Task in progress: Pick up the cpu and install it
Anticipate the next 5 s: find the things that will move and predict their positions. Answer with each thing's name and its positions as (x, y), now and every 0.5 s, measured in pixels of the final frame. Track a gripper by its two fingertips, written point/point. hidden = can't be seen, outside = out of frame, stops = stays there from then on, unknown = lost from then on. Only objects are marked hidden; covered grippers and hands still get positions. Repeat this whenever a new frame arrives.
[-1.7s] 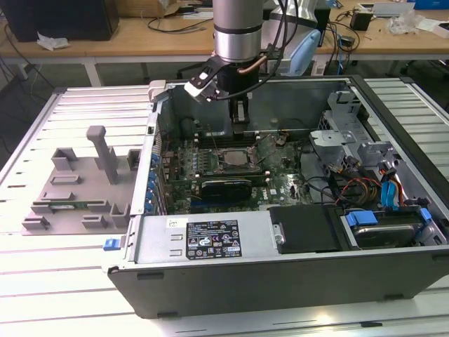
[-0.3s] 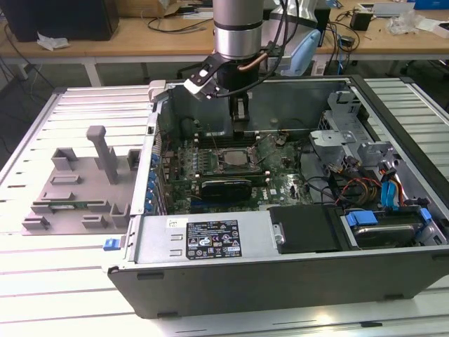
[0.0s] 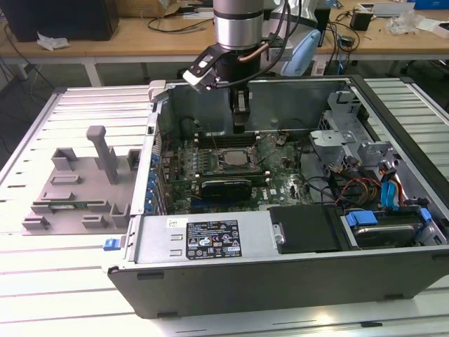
gripper: (239, 133)/(239, 133) (239, 132)/(239, 132) (243, 132)/(243, 132) (249, 132)/(249, 132) (254, 132)/(254, 132) (263, 132)/(263, 132) (273, 132)/(273, 132) (280, 132)/(280, 131) (285, 131)/(285, 131) (285, 134)/(285, 134) (285, 138)/(284, 138)

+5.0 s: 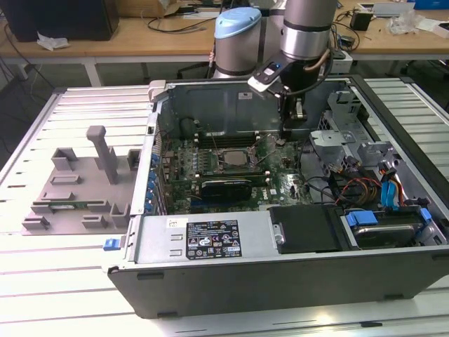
metal CPU socket load plate: (265, 149) (265, 149) (265, 149) (265, 149) (258, 147) (252, 147) (235, 158) stops
gripper: (285, 138)/(284, 138) (282, 144)/(282, 144) (282, 145)/(282, 145) (280, 145)/(280, 145) (273, 145)/(273, 145) (264, 146)/(264, 145) (250, 146)/(250, 146) (247, 146)/(247, 146) (244, 149)/(244, 149) stops

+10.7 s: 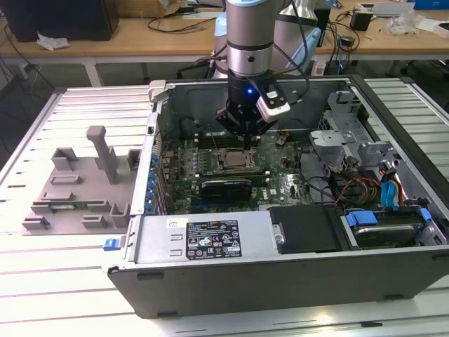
gripper: (247, 149)/(247, 149) (247, 149)/(247, 149) (244, 149)/(243, 149) (238, 149)/(237, 149) (233, 150)/(232, 150) (232, 150)/(232, 150) (232, 150)/(232, 150) (232, 151)/(231, 151) (229, 153)/(229, 153) (227, 155)/(226, 155) (224, 159)/(224, 159)

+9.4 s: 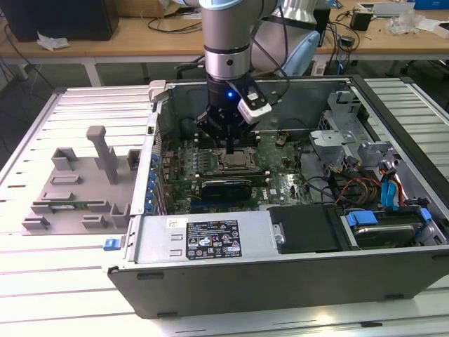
gripper: (230, 153)/(230, 153) (231, 150)/(230, 150) (239, 150)/(239, 150) (240, 146)/(239, 147) (240, 146)/(239, 146) (240, 146)/(239, 146) (240, 144)/(240, 145) (240, 142)/(240, 142) (240, 142)/(240, 142) (234, 142)/(234, 142) (218, 143)/(218, 143)

